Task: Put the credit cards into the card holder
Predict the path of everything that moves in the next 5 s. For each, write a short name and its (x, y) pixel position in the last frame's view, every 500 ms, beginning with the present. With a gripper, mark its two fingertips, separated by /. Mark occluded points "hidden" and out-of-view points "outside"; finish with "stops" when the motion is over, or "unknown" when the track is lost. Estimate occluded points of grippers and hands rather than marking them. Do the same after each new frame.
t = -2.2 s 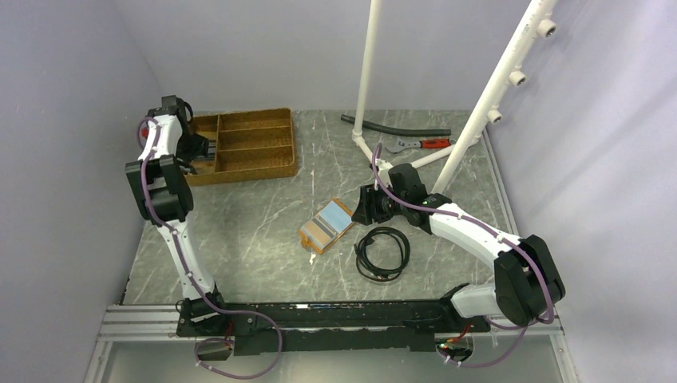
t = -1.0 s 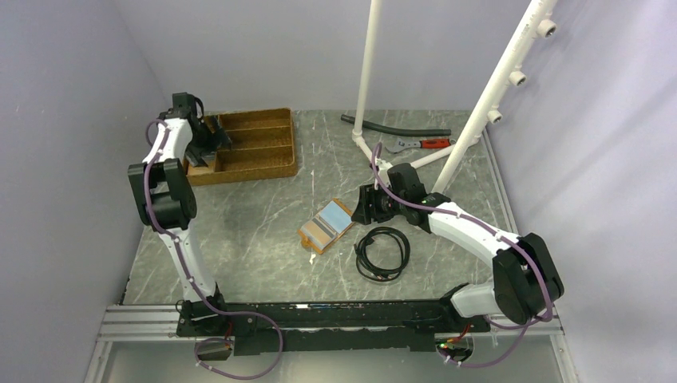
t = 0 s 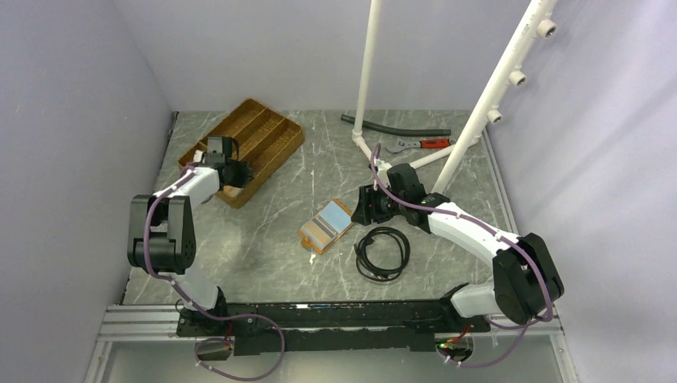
gold credit card with black stripe: (234, 189) (246, 186) (248, 184) (248, 184) (248, 184) (248, 184) (255, 180) (297, 179) (337, 179) (342, 191) (348, 204)
robot's left gripper: (251, 174)/(251, 174) (262, 176)/(272, 155) (220, 167)/(244, 155) (248, 180)/(271, 173) (262, 187)/(277, 183) (263, 182)/(265, 180) (246, 168)/(246, 168) (321, 183)/(321, 183) (337, 178)/(337, 178) (334, 181)/(334, 181) (324, 206)/(326, 205)
robot's right gripper: (353, 218)/(365, 215) (353, 218)/(365, 215) (352, 221)/(363, 217) (351, 222)/(362, 219) (351, 223)/(363, 219) (352, 223)/(363, 219) (354, 223)/(365, 220) (333, 211)/(343, 211) (335, 199)/(341, 200) (341, 192)/(341, 192) (357, 206)/(357, 206)

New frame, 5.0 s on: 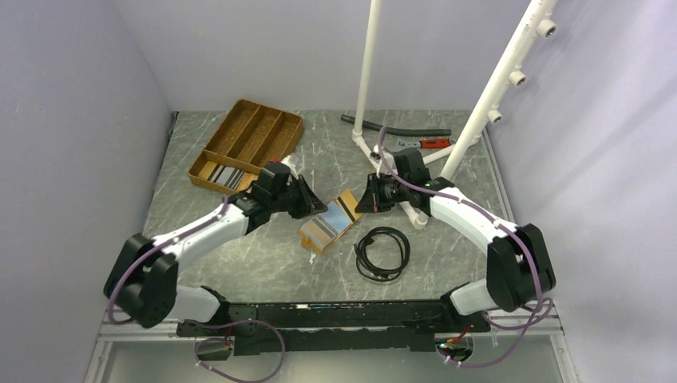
gold credit card with black stripe: (349, 205) (343, 214) (336, 222) (337, 219) (338, 215) (339, 220) (339, 226) (337, 226) (334, 224) (331, 222) (329, 220)
robot's left gripper: (326, 208)/(327, 208) (322, 236)/(322, 236) stops
robot's right gripper: (356, 209)/(356, 209) (345, 220)/(345, 220) (344, 227)/(344, 227) (346, 227)/(346, 227) (347, 220)/(347, 220) (346, 230)/(346, 230) (347, 230)/(347, 230) (348, 231)/(348, 231) (343, 227)/(343, 227) (338, 223)/(338, 223) (336, 223)/(336, 223)

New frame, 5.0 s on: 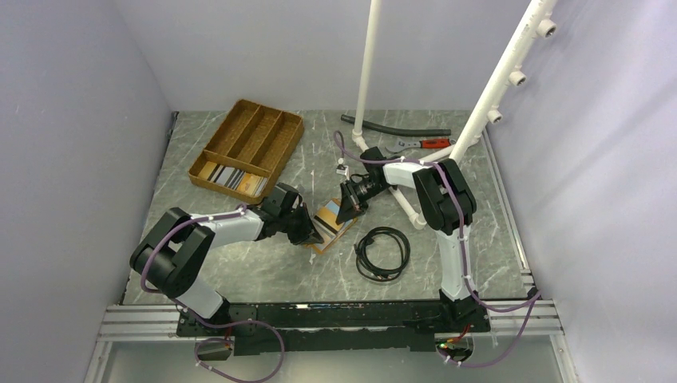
gold credit card with black stripe: (329, 220) (328, 221) (329, 222) (330, 223) (337, 226) (345, 229) (345, 233) (343, 231) (338, 221) stops
robot's left gripper: (322, 241)/(322, 241) (322, 241)/(322, 241) (308, 245)/(309, 244) (303, 247)/(304, 246) (302, 229)/(303, 229) stops
robot's right gripper: (336, 223)/(336, 223) (335, 224)/(335, 224) (334, 226)/(334, 226) (335, 228)/(335, 228) (348, 227)/(348, 227) (351, 232)/(351, 232) (354, 239)/(354, 239) (349, 235)/(350, 235) (344, 225)/(344, 225) stops

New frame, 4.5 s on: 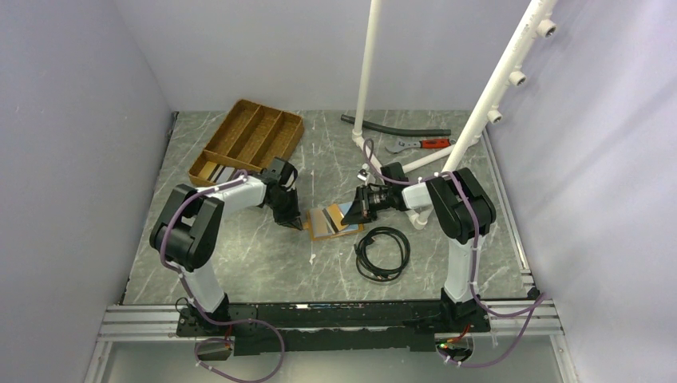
robot's right gripper: (342, 222)/(342, 222) (342, 223)/(342, 223) (343, 223)/(343, 223) (343, 222)/(343, 222) (339, 222)/(339, 222) (332, 223)/(332, 223) (339, 222)/(345, 223) (342, 214)/(348, 213) (339, 213)/(339, 213) (335, 216)/(336, 216) (346, 209)/(354, 207)

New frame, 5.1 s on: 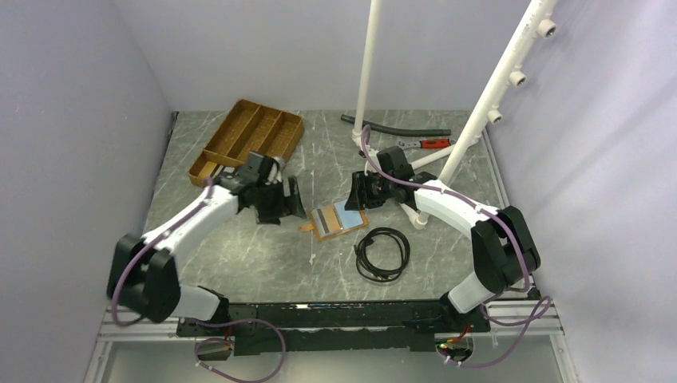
robot's left gripper: (280, 221)/(304, 215) (216, 184)/(245, 174) (205, 178)/(230, 170) (206, 176)/(231, 168) (209, 176)/(235, 169) (208, 156)/(235, 150) (229, 161)/(253, 159) (230, 162)/(255, 161) (221, 162)/(246, 158) (223, 175)/(246, 171) (236, 178)/(256, 174)
robot's right gripper: (345, 208)/(354, 206) (345, 218)/(354, 215) (346, 227)/(354, 224) (339, 228)/(347, 225) (310, 218)/(319, 218) (298, 209)/(308, 211) (283, 198)/(292, 201) (275, 197)/(284, 200) (275, 197)/(283, 200) (273, 184)/(278, 187) (273, 183)/(276, 185)

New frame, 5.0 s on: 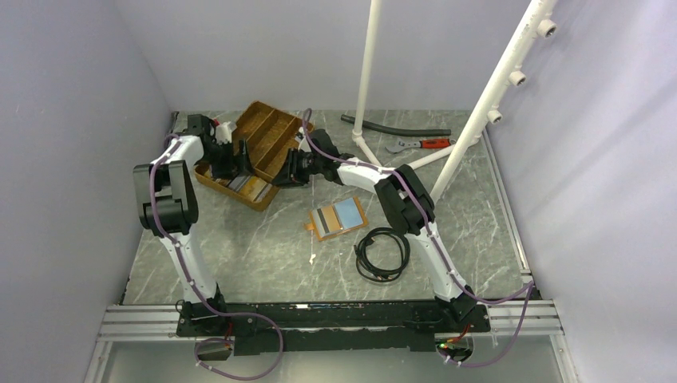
gold credit card: (255, 189) (257, 189) (258, 189) (257, 190) (256, 190) (251, 188) (274, 194) (301, 201) (326, 208) (330, 212) (331, 216)
robot's left gripper: (235, 177)/(255, 173) (248, 180)/(260, 177) (251, 180)/(267, 176) (248, 185)/(269, 183) (251, 183)/(261, 183) (265, 194)/(268, 193) (263, 194)/(263, 194) (268, 169)/(268, 169) (329, 208)/(329, 208) (334, 213)/(334, 213) (330, 217)/(330, 217)
robot's right gripper: (272, 183)/(276, 185) (273, 183)/(276, 185) (273, 183)/(276, 185) (274, 184)/(277, 185) (274, 184)/(277, 185) (275, 185)/(277, 186) (275, 185)/(277, 186) (300, 185)/(310, 185) (357, 212)/(357, 212) stops

